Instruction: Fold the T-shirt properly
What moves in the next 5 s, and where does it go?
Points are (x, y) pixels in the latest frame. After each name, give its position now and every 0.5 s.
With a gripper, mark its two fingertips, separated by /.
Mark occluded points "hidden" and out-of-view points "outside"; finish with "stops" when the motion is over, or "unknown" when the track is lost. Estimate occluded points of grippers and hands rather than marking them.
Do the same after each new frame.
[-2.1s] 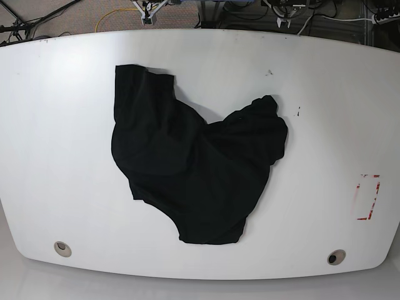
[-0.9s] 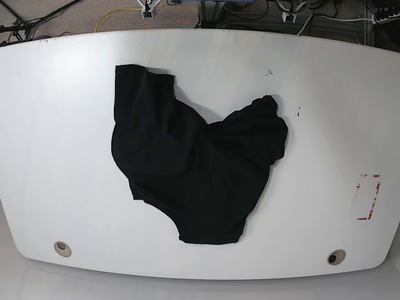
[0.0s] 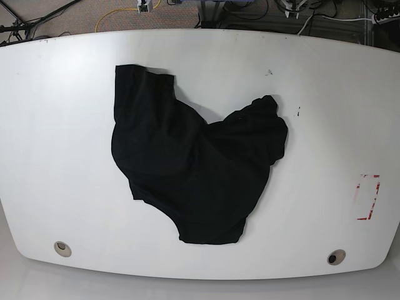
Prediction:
robot's left gripper: (292, 1)/outside outside outside outside (311, 3)/outside (318, 5)/outside (329, 13)/(309, 8) (329, 22)/(309, 18) (335, 47)/(315, 42) (343, 70)/(321, 67) (347, 94)/(325, 92)
robot's right gripper: outside outside outside outside outside outside outside (127, 1)/(125, 1) (123, 28)/(118, 29) (123, 60)/(118, 61) (126, 85)/(113, 86)

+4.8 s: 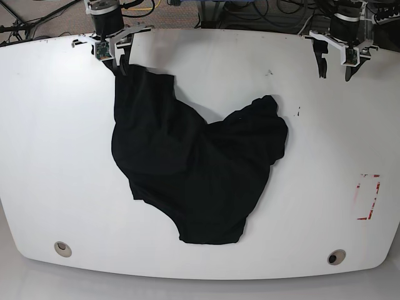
robot's left gripper: (346, 84)/(324, 82) (346, 94)/(324, 92) (346, 96)/(324, 94) (345, 102)/(322, 100) (345, 102)/(323, 100) (345, 102)/(322, 100) (345, 103)/(323, 101) (346, 104)/(324, 102) (346, 106)/(324, 104) stops
robot's right gripper: (124, 75)/(116, 76) (125, 97)/(111, 99) (126, 118)/(114, 119) (145, 130)/(124, 134) (148, 131)/(125, 135) (133, 134)/(105, 137) (129, 125)/(104, 126) (127, 114)/(105, 113) (108, 107)/(90, 103) (109, 103)/(94, 98) (118, 102)/(104, 96)

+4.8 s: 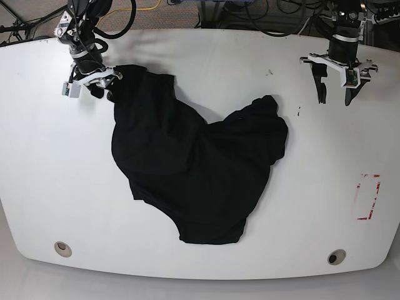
robot's left gripper: (347, 107)/(324, 105) (346, 107)/(324, 106) (347, 108)/(324, 107) (346, 110)/(324, 108) (344, 111)/(322, 109) (317, 112)/(295, 107) (322, 133)/(298, 131) (315, 143)/(290, 140) (321, 162)/(296, 160) (318, 168)/(295, 168) (312, 175)/(290, 176)
robot's right gripper: (115, 101)/(101, 96) (118, 101)/(104, 96) (125, 101)/(110, 96) (143, 99)/(133, 97) (140, 95)/(139, 95) (141, 95)/(141, 95) (142, 93)/(141, 93) (144, 90)/(143, 90) (143, 91)/(142, 90) (140, 88)/(139, 88) (138, 88)/(137, 88)

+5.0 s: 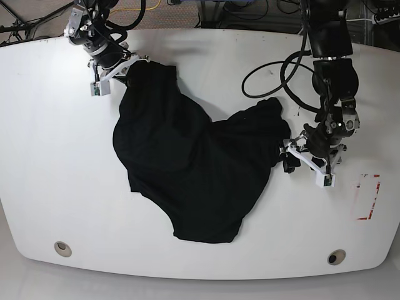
black T-shirt: (196, 155) (196, 155) (196, 155) (195, 155) (193, 155) (194, 154) (197, 154) (197, 154) (200, 153) (207, 152) (211, 150)
robot's left gripper: (312, 174)/(290, 176) (304, 171)/(282, 173) (297, 166)/(276, 165) (288, 170)/(268, 167) (277, 172)/(256, 166) (273, 172)/(263, 169) (281, 168)/(279, 167) (277, 166)/(276, 166) (284, 170)/(283, 170) (300, 174)/(299, 174) (298, 170)/(297, 169)
robot's right gripper: (137, 88)/(137, 88) (138, 90)/(138, 90) (139, 89)/(139, 89) (139, 88)/(139, 88) (140, 88)/(139, 88) (138, 87)/(138, 87) (133, 88)/(133, 88) (130, 91)/(130, 91) (126, 91)/(125, 91) (124, 96)/(123, 96) (120, 97)/(119, 97)

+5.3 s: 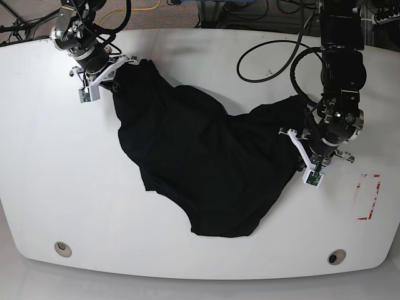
black T-shirt: (211, 149) (214, 144) stops
robot's left gripper: (302, 169)/(301, 169) (326, 158)/(320, 156) (336, 170)/(335, 169) (339, 178)/(338, 177) (353, 169)/(335, 162) (351, 167)/(326, 155) (350, 163)/(325, 153) (341, 150)/(317, 143) (337, 146)/(314, 140) (333, 150)/(311, 144) (320, 150)/(311, 147)
robot's right gripper: (121, 94)/(121, 94) (116, 95)/(116, 95) (109, 114)/(109, 114) (103, 129)/(102, 129) (107, 121)/(106, 121) (107, 124)/(106, 125) (107, 121)/(106, 121) stops

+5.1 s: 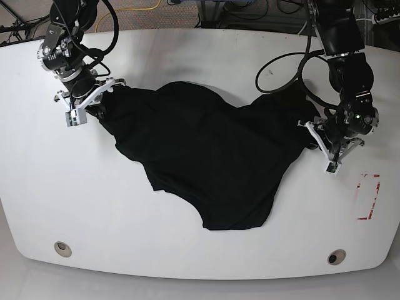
robot's left gripper: (320, 152)/(311, 150) (315, 154)/(302, 150) (312, 155)/(303, 152) (317, 156)/(299, 152) (321, 164)/(307, 160) (317, 161)/(316, 161) (318, 151)/(318, 151) (323, 157)/(306, 152) (327, 167)/(305, 161) (322, 163)/(302, 157) (309, 163)/(303, 161)

